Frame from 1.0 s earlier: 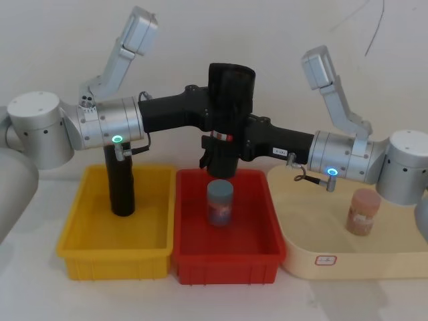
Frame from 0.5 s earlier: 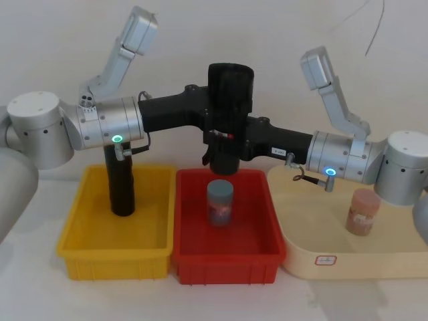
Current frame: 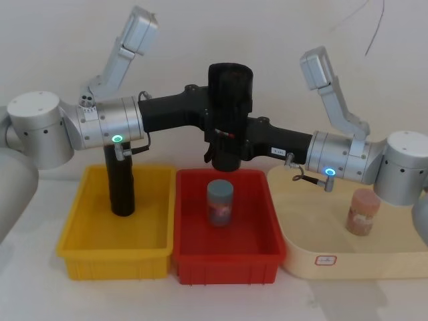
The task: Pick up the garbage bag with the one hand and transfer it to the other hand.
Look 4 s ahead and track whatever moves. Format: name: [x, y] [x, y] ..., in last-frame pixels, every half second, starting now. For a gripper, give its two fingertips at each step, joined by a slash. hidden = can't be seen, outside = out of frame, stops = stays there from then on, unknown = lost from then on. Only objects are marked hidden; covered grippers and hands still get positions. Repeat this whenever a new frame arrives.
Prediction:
black garbage bag roll: [228, 117] [228, 116] [228, 116] [230, 115] [249, 110] [285, 103] [307, 115] [318, 138] [330, 161]
robot's left gripper: [244, 93]/[252, 105] [244, 93]/[252, 105] [244, 93]/[253, 106] [240, 88]/[257, 112] stops
robot's right gripper: [205, 133]/[216, 121] [205, 132]/[216, 120] [206, 132]/[216, 120] [206, 132]/[216, 120] [222, 126]/[233, 115] [261, 115]/[274, 106] [304, 119]/[318, 111] [327, 136]/[342, 128] [324, 136]/[338, 127]

